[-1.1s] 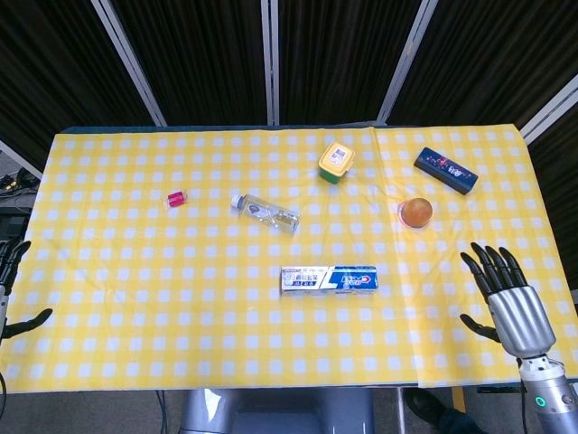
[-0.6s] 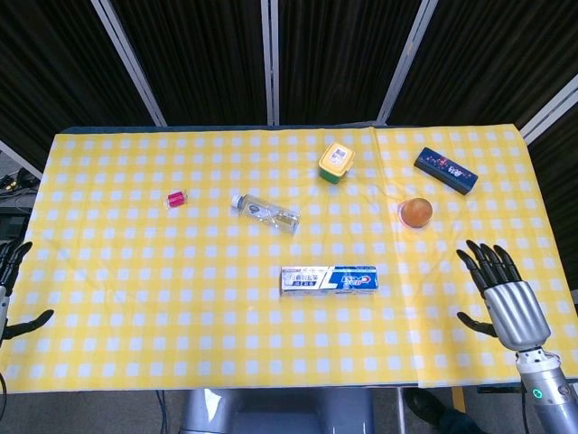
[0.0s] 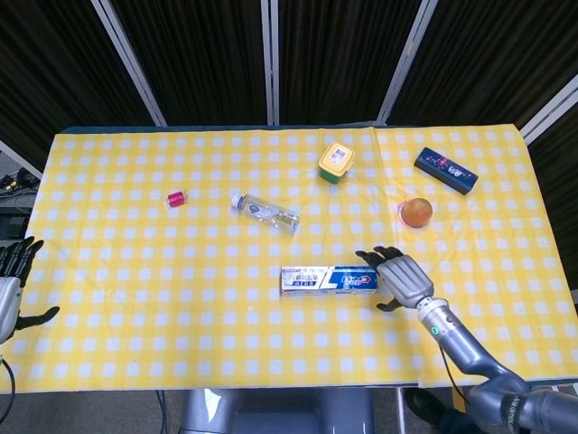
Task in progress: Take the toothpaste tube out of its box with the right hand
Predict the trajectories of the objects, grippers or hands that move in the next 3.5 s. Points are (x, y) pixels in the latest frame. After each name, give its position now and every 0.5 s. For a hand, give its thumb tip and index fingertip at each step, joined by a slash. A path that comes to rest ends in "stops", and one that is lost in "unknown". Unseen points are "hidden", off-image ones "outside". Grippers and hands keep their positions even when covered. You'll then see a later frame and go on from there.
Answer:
blue and white toothpaste box: (329, 280) (329, 280) (323, 278) (357, 251) (369, 222) (380, 205) (355, 240) (352, 266)
blue and white toothpaste tube: hidden hidden hidden hidden (339, 226) (355, 230) (353, 203) (353, 195)
right robot hand: (377, 306)/(356, 252) (355, 296)/(341, 264) (350, 289)/(338, 260) (358, 266)/(345, 236) (374, 240)/(362, 203) (386, 225)/(377, 187) (365, 255)/(358, 220) (371, 289)/(354, 231)

